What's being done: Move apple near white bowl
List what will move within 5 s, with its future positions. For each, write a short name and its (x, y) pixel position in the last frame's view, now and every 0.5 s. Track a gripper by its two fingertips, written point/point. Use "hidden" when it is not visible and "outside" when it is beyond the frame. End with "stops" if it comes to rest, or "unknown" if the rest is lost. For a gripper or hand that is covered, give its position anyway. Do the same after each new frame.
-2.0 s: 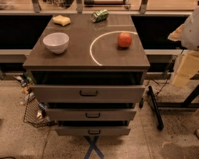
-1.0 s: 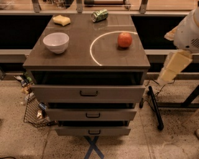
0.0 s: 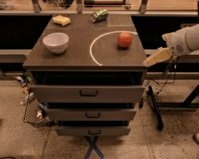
robot gripper: (145, 64)/(163, 36) (137, 58)/(155, 37) (130, 54)/(147, 35) (122, 50)/(139, 32) (117, 44)/(131, 29) (117, 42)/(127, 30) (118, 40)/(124, 31) (118, 40)/(124, 31) (118, 40)/(124, 31) (117, 45)/(125, 31) (116, 47)/(124, 31)

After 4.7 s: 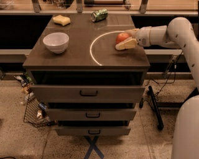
red apple: (123, 40) (123, 41) (123, 41) (121, 42) (118, 38) (113, 31) (104, 30) (93, 32) (86, 36) (79, 39) (75, 40)
robot gripper: (117, 47)/(125, 31) (116, 46)/(124, 32) (116, 45)/(123, 32) (116, 45)/(121, 32) (113, 40)/(116, 28) (108, 34)/(111, 21) (98, 33)/(101, 20) (87, 35)/(90, 23) (80, 38)/(83, 27) (73, 41)/(76, 30) (69, 42)/(72, 32)

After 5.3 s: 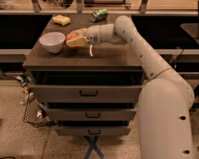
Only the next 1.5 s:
robot gripper: (67, 43)/(71, 33) (70, 48)/(77, 33) (74, 51)/(83, 32) (87, 48)/(97, 28)

